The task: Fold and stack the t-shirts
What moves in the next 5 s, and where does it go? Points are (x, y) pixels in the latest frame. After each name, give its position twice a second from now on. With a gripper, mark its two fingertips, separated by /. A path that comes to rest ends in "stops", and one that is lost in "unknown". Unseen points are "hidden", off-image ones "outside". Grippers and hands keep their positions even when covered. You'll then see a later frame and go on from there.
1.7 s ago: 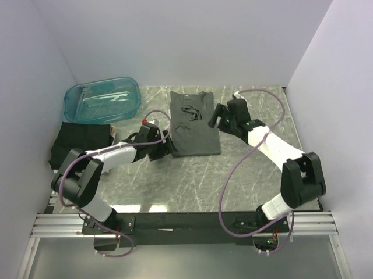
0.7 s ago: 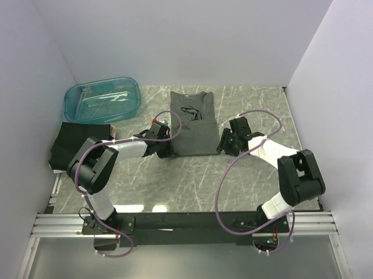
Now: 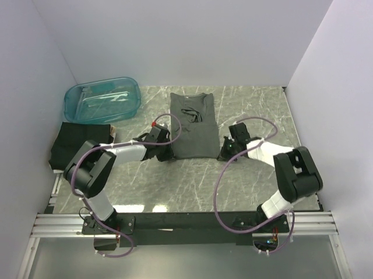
dark grey t-shirt: (194, 127) (195, 143) (196, 148) (195, 139) (194, 134) stops
robot's left gripper: (175, 158)/(175, 158) (174, 185)/(174, 185) (177, 164)/(177, 164) (169, 134)/(169, 134) (168, 118)/(168, 118) (171, 116)/(171, 116) (163, 118)/(178, 111) (174, 128)/(188, 121) (175, 144)/(188, 135) (168, 130)/(183, 123) (160, 131)/(177, 127)
robot's right gripper: (218, 159)/(218, 159) (223, 186)/(223, 186) (225, 160)/(225, 160) (224, 131)/(224, 131) (219, 115)/(219, 115) (217, 112)/(217, 112) (211, 107)/(221, 112) (197, 121)/(206, 128) (193, 137)/(202, 144) (201, 123)/(213, 128) (239, 123)/(258, 131)

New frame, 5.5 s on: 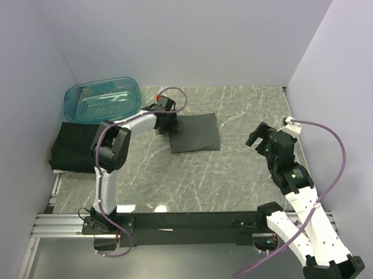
dark grey t-shirt: (194, 133) (191, 133) (166, 141) (133, 150) (112, 154) (101, 150) (89, 146) (81, 145) (77, 145) stops
robot's left gripper: (166, 134)/(177, 132) (172, 129)/(172, 129) (145, 139)/(145, 139) (122, 139)/(122, 139) (100, 138)/(100, 138) (87, 128)/(87, 128) (70, 123)/(70, 123) (63, 128)/(63, 128) (58, 125)/(58, 125) (56, 127)/(58, 129) (43, 111)/(66, 119)
robot's right gripper: (252, 134)/(271, 143) (250, 135)/(270, 144) (247, 137)/(266, 145) (247, 137)/(266, 146) (244, 139)/(263, 147) stops

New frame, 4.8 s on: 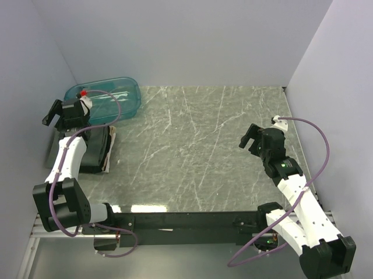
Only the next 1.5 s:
robot's left gripper: (44, 120)/(65, 129) (61, 76)/(88, 78) (136, 118)/(157, 114) (142, 134)/(160, 128)

